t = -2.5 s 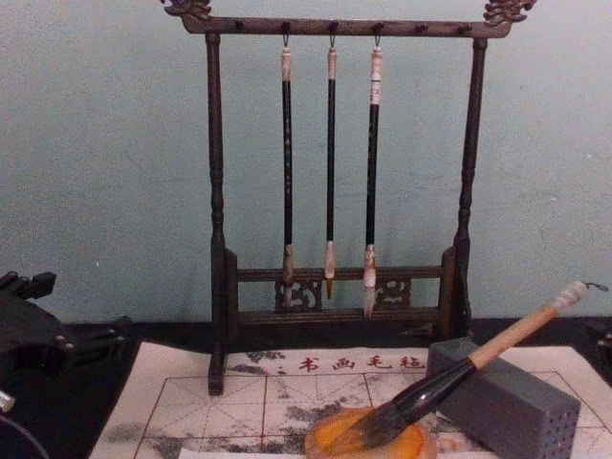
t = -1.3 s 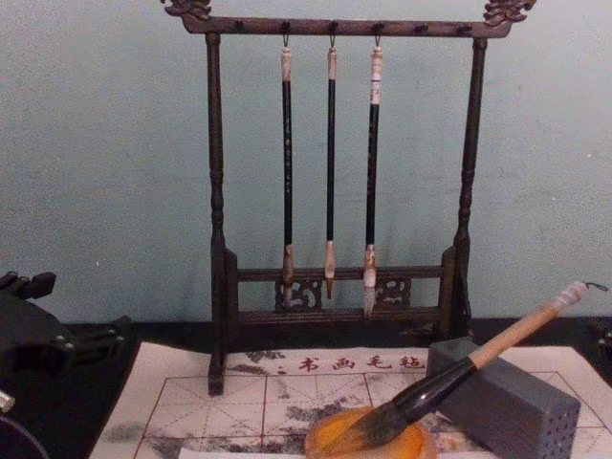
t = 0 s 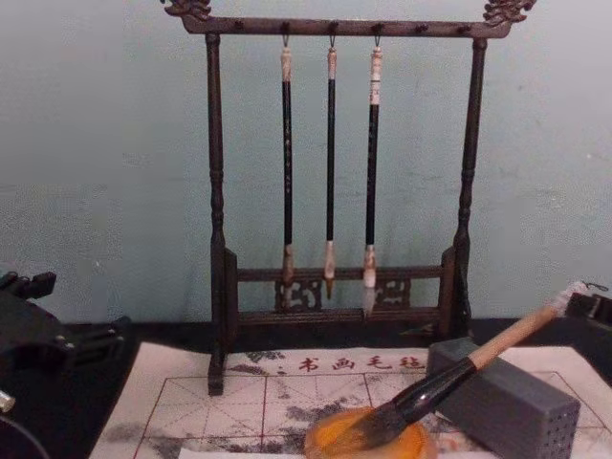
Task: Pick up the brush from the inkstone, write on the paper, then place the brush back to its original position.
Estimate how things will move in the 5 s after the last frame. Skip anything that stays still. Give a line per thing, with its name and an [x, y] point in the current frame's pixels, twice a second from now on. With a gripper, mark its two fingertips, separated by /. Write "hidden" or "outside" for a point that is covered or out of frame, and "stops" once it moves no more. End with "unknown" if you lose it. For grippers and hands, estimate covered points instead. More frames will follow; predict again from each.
right gripper: [571, 305]/[610, 370] [546, 290]/[598, 361] [529, 279]/[583, 355] [521, 276]/[573, 352] [520, 277]/[572, 352] [520, 277]/[572, 352] [522, 283]/[567, 348] [528, 294]/[556, 333] [533, 299]/[550, 324] [536, 299]/[548, 319] [535, 292]/[547, 311]

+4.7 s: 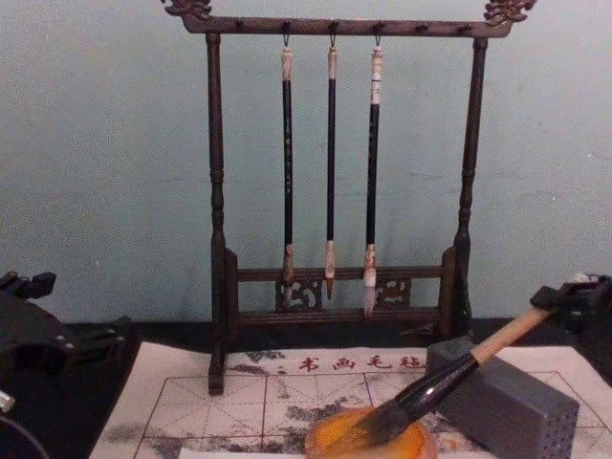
large calligraphy brush with wooden handle: [452, 372] [447, 366] [441, 360] [439, 360] [452, 379] [458, 394] [456, 402] [459, 411] [467, 411] [477, 408] [485, 398]
right gripper: [536, 298]/[549, 317] [533, 287]/[546, 307] [530, 276]/[544, 296] [527, 270]/[542, 291] [525, 288]/[538, 307] [521, 302]/[534, 319] [515, 309]/[529, 325] [516, 317]/[530, 333] [525, 318]/[539, 334] [537, 312]/[552, 328] [550, 301]/[564, 317]

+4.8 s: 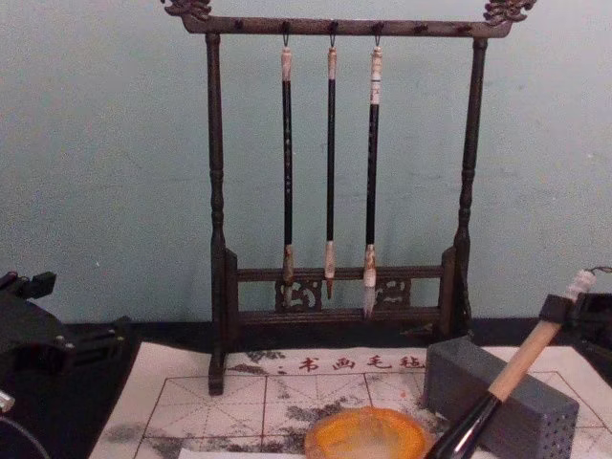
large calligraphy brush with wooden handle: [483, 406] [488, 384] [478, 379] [467, 358] [454, 356] [450, 364] [450, 369] [450, 371] [450, 373] stops
right gripper: [545, 308]/[559, 324] [557, 290]/[572, 307] [557, 283]/[571, 302] [551, 272]/[564, 291] [535, 274]/[548, 295] [530, 284]/[543, 303] [532, 291]/[545, 310] [532, 294]/[545, 313] [525, 290]/[555, 327] [520, 280]/[563, 336] [514, 271]/[571, 345]

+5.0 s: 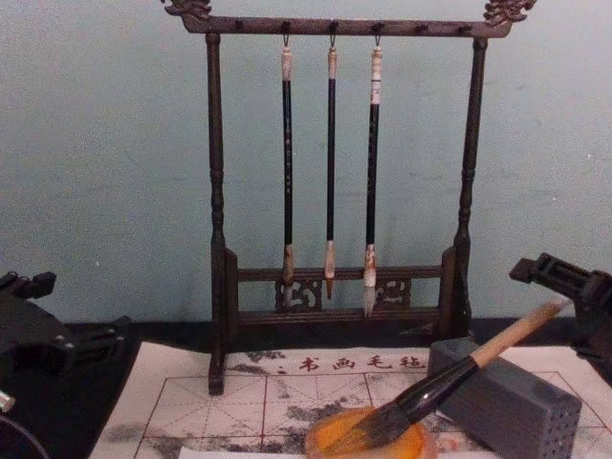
right gripper: [514, 271]/[571, 345] [516, 269]/[573, 344] [539, 267]/[593, 341] [564, 282]/[610, 354] outside outside outside outside outside outside outside

